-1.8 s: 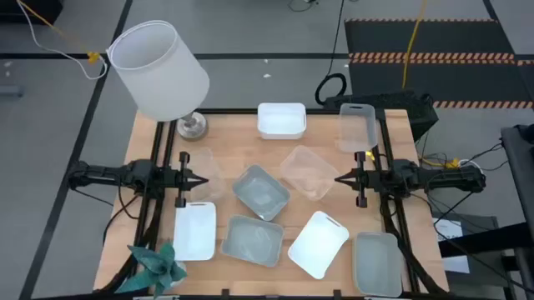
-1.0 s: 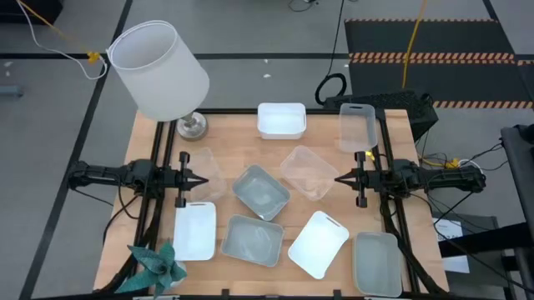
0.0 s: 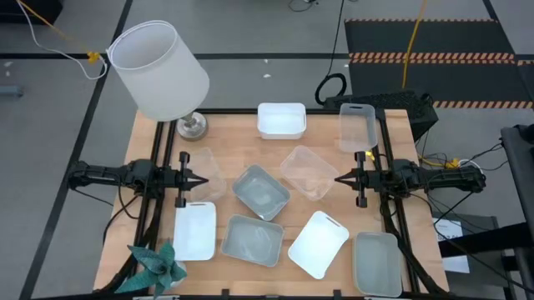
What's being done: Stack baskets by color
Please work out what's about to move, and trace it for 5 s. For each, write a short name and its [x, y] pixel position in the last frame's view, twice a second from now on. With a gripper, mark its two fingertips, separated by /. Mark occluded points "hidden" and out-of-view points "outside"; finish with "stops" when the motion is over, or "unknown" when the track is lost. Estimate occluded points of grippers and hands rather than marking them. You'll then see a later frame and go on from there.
robot's left gripper: [209, 181]/[209, 182] [209, 181]/[209, 182] [209, 181]/[209, 182] [209, 181]/[209, 182] [209, 181]/[209, 182] [209, 181]/[209, 182] [207, 179]/[207, 180] [211, 182]/[211, 183] [211, 181]/[211, 182] [202, 168]/[202, 169] [209, 165]/[209, 166]
robot's right gripper: [334, 182]/[334, 182] [334, 182]/[334, 182] [334, 182]/[334, 182] [334, 182]/[334, 182] [334, 182]/[334, 182] [335, 181]/[335, 181] [347, 170]/[347, 170] [351, 154]/[351, 154] [349, 148]/[349, 148] [345, 151]/[345, 151] [332, 160]/[332, 160]

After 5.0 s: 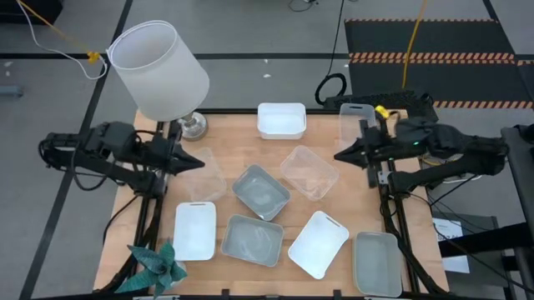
robot's left gripper: [209, 165]/[209, 166] [232, 185]/[232, 186] [244, 193]/[244, 194] [246, 195]/[246, 196] stops
robot's right gripper: [332, 160]/[332, 160] [320, 174]/[320, 174] [316, 187]/[316, 187] [312, 186]/[312, 186] [302, 204]/[302, 204] [292, 207]/[292, 207] [287, 216]/[286, 210] [287, 219]/[285, 209] [303, 205]/[303, 195] [318, 198]/[317, 189] [328, 196]/[326, 186]

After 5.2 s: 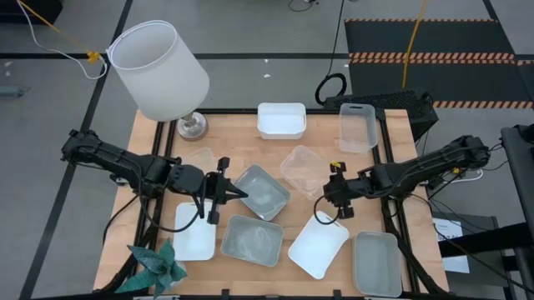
clear plastic basket: [310, 172] [310, 172] [313, 170] [316, 167] [319, 165] [332, 148] [345, 132] [354, 119] [359, 109] [361, 113] [362, 117]
robot's right gripper: [325, 196]/[324, 187] [321, 198]/[320, 188] [320, 198]/[319, 193] [320, 198]/[320, 198] [314, 192]/[314, 192] [324, 181]/[324, 181] [342, 162]/[342, 162] [344, 142]/[344, 142] [347, 137]/[347, 137] [348, 143]/[348, 143] [348, 144]/[348, 144]

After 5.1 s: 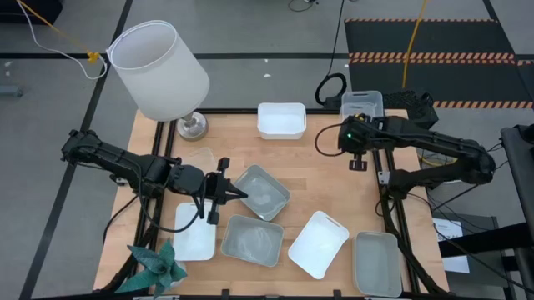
clear plastic basket: [362, 118] [361, 117] [361, 117] [360, 119] [360, 121] [360, 124] [359, 127] stops
robot's right gripper: [348, 143]/[348, 143] [346, 139]/[346, 139] [348, 137]/[348, 136] [348, 138]/[348, 137] [348, 139]/[348, 139] [348, 139]/[348, 139] [347, 141]/[348, 136] [347, 140]/[350, 131] [341, 148]/[345, 139] [335, 149]/[335, 149] [341, 142]/[341, 142]

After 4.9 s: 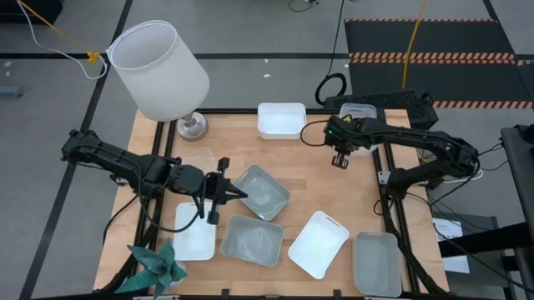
robot's left gripper: [248, 195]/[248, 196] [248, 196]/[248, 196] [229, 199]/[229, 199] [227, 224]/[227, 225] [227, 219]/[227, 222] [218, 239]/[217, 248] [215, 249]/[214, 258] [206, 248]/[207, 267] [207, 249]/[208, 260] stops
robot's right gripper: [340, 144]/[340, 144] [332, 149]/[332, 149] [325, 167]/[325, 167] [328, 185]/[328, 185] stops

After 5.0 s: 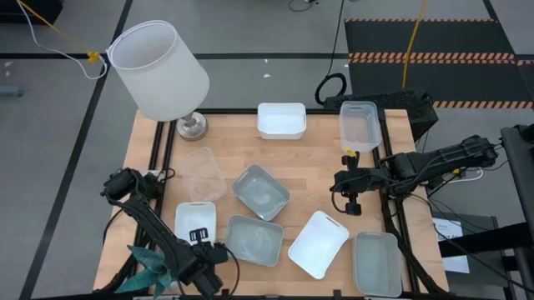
white plastic basket: [194, 231] [195, 226] [206, 217] [243, 189] [264, 155] [277, 148] [283, 147] [286, 151] [290, 153] [298, 152] [301, 143]
robot's left gripper: [209, 252]/[210, 261] [207, 251]/[207, 252] [210, 256]/[210, 256] [232, 221]/[232, 221] [245, 176]/[244, 176] [259, 167]/[259, 167] [261, 171]/[261, 172] [265, 174]/[265, 174] [268, 174]/[268, 174] [275, 162]/[268, 174] [244, 162]/[247, 179]
robot's right gripper: [330, 189]/[330, 189] [330, 189]/[330, 189] [329, 189]/[329, 189] [330, 189]/[330, 189] [325, 189]/[325, 189] [297, 181]/[297, 179] [287, 178]/[288, 168] [287, 174]/[288, 169] [291, 171]/[291, 171] [291, 167]/[292, 167] [293, 160]/[293, 160]

